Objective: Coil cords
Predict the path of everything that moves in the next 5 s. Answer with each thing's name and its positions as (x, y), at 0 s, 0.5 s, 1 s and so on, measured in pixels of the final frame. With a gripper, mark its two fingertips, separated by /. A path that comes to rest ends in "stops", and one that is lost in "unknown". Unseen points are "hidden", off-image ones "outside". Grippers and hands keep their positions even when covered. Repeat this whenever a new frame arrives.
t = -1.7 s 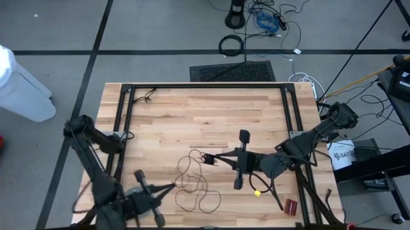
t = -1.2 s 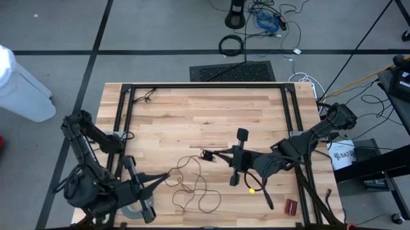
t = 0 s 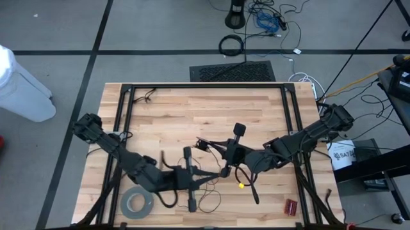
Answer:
small black spool: (202, 145) (206, 149) (210, 153) (214, 157) (216, 160) (217, 161) (217, 162) (218, 164) (218, 164) stops
robot's left gripper: (220, 174)/(220, 174) (223, 176)/(223, 176) (218, 174)/(218, 174) (211, 178)/(211, 178) (201, 178)/(201, 178) (200, 179)/(201, 184) (201, 191)/(202, 198) (197, 188)/(198, 195) (208, 180)/(211, 186) (214, 172)/(218, 177) (220, 172)/(223, 178)
robot's right gripper: (210, 142)/(210, 142) (213, 145)/(213, 145) (217, 148)/(217, 148) (223, 154)/(223, 154) (223, 155)/(223, 155) (224, 157)/(224, 157) (225, 160)/(225, 160) (225, 160)/(225, 160) (225, 160)/(225, 160) (227, 164)/(227, 164) (227, 164)/(227, 164)

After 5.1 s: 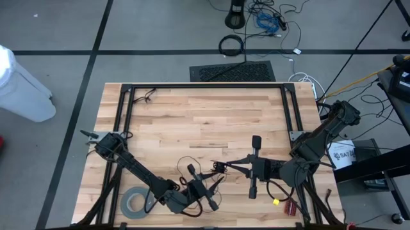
small black spool: (219, 167) (219, 167) (219, 167) (219, 167) (219, 167) (219, 169) (216, 170) (211, 164) (205, 155) (203, 144) (202, 133)
robot's left gripper: (220, 172)/(223, 177) (216, 182)/(218, 185) (215, 170)/(220, 177) (218, 167)/(223, 174) (220, 169)/(222, 172) (204, 171)/(205, 171) (192, 173)/(192, 173) (190, 165)/(190, 165) (191, 152)/(192, 152) (197, 144)/(197, 144) (201, 138)/(201, 139)
robot's right gripper: (227, 164)/(227, 164) (227, 164)/(227, 164) (227, 164)/(227, 164) (227, 164)/(227, 164) (227, 164)/(227, 164) (227, 164)/(227, 164) (226, 166)/(226, 166) (217, 161)/(217, 161) (211, 152)/(211, 152) (210, 140)/(210, 140) (210, 129)/(210, 129)

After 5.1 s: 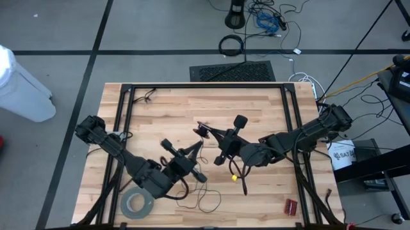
small black spool: (202, 131) (203, 139) (206, 147) (213, 152) (221, 158) (224, 159) (226, 160) (228, 162) (230, 166) (230, 169) (228, 172)
thin dark cord: (199, 178) (199, 180) (200, 182) (202, 182) (204, 183) (205, 182) (206, 182) (206, 182) (205, 183) stops
robot's left gripper: (202, 141)/(202, 141) (216, 161)/(216, 161) (220, 159)/(220, 160) (215, 164)/(219, 172) (213, 173)/(216, 181) (232, 169)/(234, 179) (238, 172)/(239, 181) (235, 172)/(235, 172) (225, 173)/(225, 173) (220, 187)/(221, 189) (213, 191)/(215, 197)
robot's right gripper: (211, 129)/(211, 129) (211, 135)/(211, 135) (213, 142)/(213, 142) (217, 143)/(217, 143) (224, 153)/(224, 153) (232, 154)/(232, 154) (232, 154)/(232, 154) (233, 154)/(233, 154) (238, 159)/(238, 159) (233, 166)/(233, 166) (232, 170)/(232, 170)

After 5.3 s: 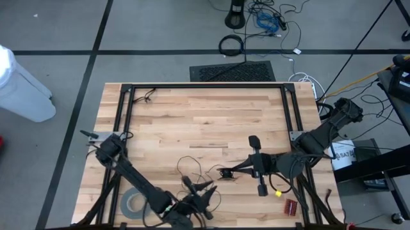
small black spool: (227, 174) (232, 180) (233, 179) (233, 178) (230, 177) (227, 176) (221, 173) (211, 165) (204, 161) (206, 166) (214, 177)
robot's left gripper: (213, 180)/(216, 185) (220, 169)/(222, 177) (221, 165)/(222, 171) (221, 170)/(221, 170) (203, 166)/(203, 167) (184, 153)/(184, 153) (179, 148)/(179, 148) (190, 156)/(190, 156) (202, 175)/(202, 175) (209, 188)/(209, 188) (208, 193)/(208, 193)
robot's right gripper: (233, 170)/(233, 170) (236, 175)/(236, 175) (238, 174)/(238, 174) (239, 173)/(239, 173) (239, 173)/(239, 173) (237, 175)/(237, 175) (227, 168)/(227, 168) (215, 158)/(215, 158) (210, 158)/(210, 158) (211, 162)/(211, 162) (222, 174)/(222, 174)

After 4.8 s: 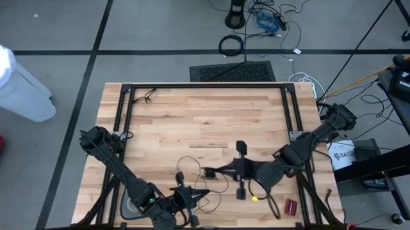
small black spool: (209, 174) (220, 180) (222, 182) (217, 177) (210, 171) (209, 173) (209, 171) (205, 156) (204, 155) (203, 148) (205, 145)
robot's left gripper: (209, 190)/(209, 191) (201, 187)/(201, 187) (197, 180)/(197, 180) (191, 171)/(191, 171) (195, 168)/(195, 168) (191, 165)/(191, 165) (190, 163)/(190, 163) (200, 160)/(200, 160) (206, 159)/(206, 159) (208, 161)/(209, 162) (208, 161)/(212, 167)
robot's right gripper: (216, 170)/(216, 170) (227, 177)/(227, 177) (230, 178)/(230, 178) (226, 173)/(226, 173) (216, 163)/(216, 163) (215, 168)/(215, 168) (215, 169)/(215, 169) (212, 155)/(212, 155) (212, 152)/(212, 152) (212, 145)/(212, 145) (212, 142)/(212, 142)

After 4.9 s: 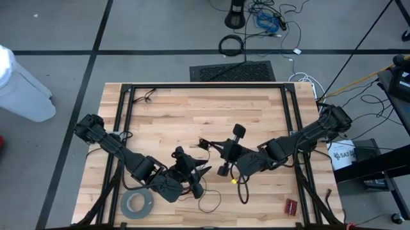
small black spool: (204, 144) (210, 145) (219, 142) (223, 147) (224, 150) (225, 150) (225, 151) (224, 150) (225, 152) (227, 156) (229, 155)
robot's left gripper: (208, 161)/(211, 166) (218, 172)/(221, 179) (213, 183)/(215, 190) (209, 186)/(211, 193) (212, 172)/(215, 179) (219, 174)/(221, 181) (221, 176)/(222, 180) (227, 174)/(227, 174) (224, 160)/(224, 160) (215, 164)/(217, 168) (209, 178)/(211, 185)
robot's right gripper: (211, 142)/(211, 142) (217, 140)/(217, 140) (227, 140)/(227, 140) (229, 141)/(229, 141) (231, 146)/(231, 146) (232, 147)/(232, 147) (232, 147)/(232, 147) (231, 147)/(231, 147) (233, 149)/(233, 149) (235, 153)/(235, 153) (236, 151)/(236, 151)

